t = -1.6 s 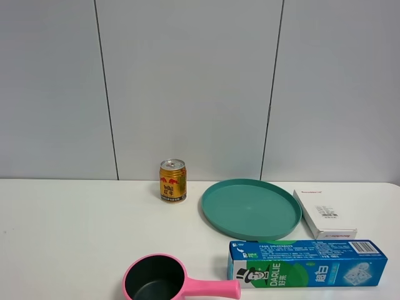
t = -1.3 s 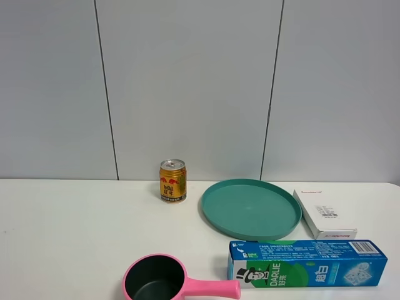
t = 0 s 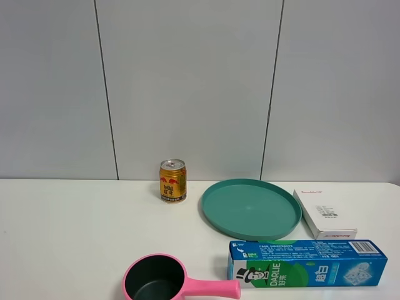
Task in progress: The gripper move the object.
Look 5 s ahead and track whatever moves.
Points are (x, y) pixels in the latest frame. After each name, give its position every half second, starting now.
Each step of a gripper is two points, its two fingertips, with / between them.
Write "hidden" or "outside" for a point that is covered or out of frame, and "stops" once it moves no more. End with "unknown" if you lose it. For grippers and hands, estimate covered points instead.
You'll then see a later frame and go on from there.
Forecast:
black robot gripper: outside outside (176, 62)/(164, 76) (219, 123)/(204, 120) (249, 188)/(241, 179) (268, 217)/(262, 204) (288, 249)/(281, 232) (306, 264)/(296, 243) (293, 285)/(285, 259) (289, 288)/(282, 265) (281, 278)/(277, 261)

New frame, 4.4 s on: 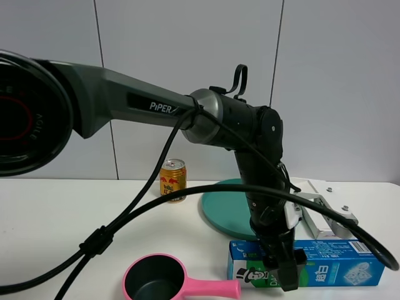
blue and green toothpaste box: (306, 264) (305, 265) (322, 172) (254, 120) (128, 123) (96, 167) (101, 201) (113, 189) (115, 196) (117, 206) (117, 206)
black robot gripper: (290, 289)/(283, 265) (282, 280)/(278, 262) (305, 186)/(296, 175) (247, 132)/(228, 125) (139, 128)/(114, 122) (110, 169)/(82, 165) (113, 201)/(88, 198) (124, 195)/(101, 191) (126, 201)/(104, 197) (135, 196)/(99, 194) (121, 119)/(81, 110)

